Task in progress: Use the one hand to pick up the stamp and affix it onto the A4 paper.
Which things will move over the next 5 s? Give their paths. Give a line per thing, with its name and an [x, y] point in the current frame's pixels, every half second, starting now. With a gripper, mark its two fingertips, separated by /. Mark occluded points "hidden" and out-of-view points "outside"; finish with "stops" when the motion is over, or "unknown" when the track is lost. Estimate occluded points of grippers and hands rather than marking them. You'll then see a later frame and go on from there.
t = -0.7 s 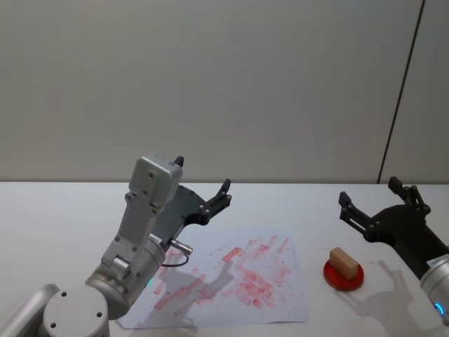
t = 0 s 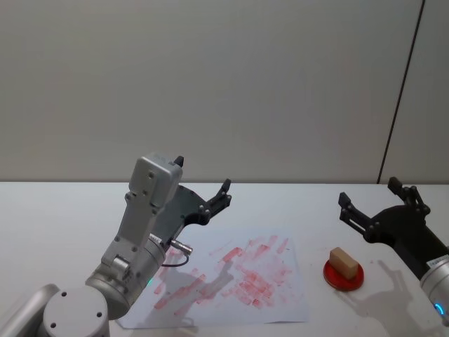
wooden block stamp: [344, 263] [344, 263] [344, 263] [344, 263] [344, 263] [341, 260] [331, 257] [302, 254] [284, 259] [281, 262] [279, 265]
robot's right gripper: [344, 198]/[390, 183] [341, 219]/[384, 201] [335, 243]/[374, 223] [328, 260]/[363, 239] [328, 269]/[354, 252] [333, 264]/[344, 257] [326, 256]/[334, 251] [296, 254]/[303, 248] [278, 260]/[285, 254] [274, 264]/[281, 258] [273, 267]/[281, 261]

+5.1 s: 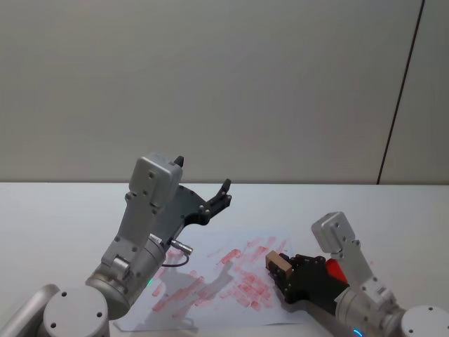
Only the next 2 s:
wooden block stamp: [279, 265] [296, 239] [327, 244] [336, 253] [344, 260]
robot's right gripper: [273, 266]/[280, 260] [291, 240]/[299, 234] [322, 244]/[330, 239] [336, 253]/[344, 248] [335, 260]/[347, 252]

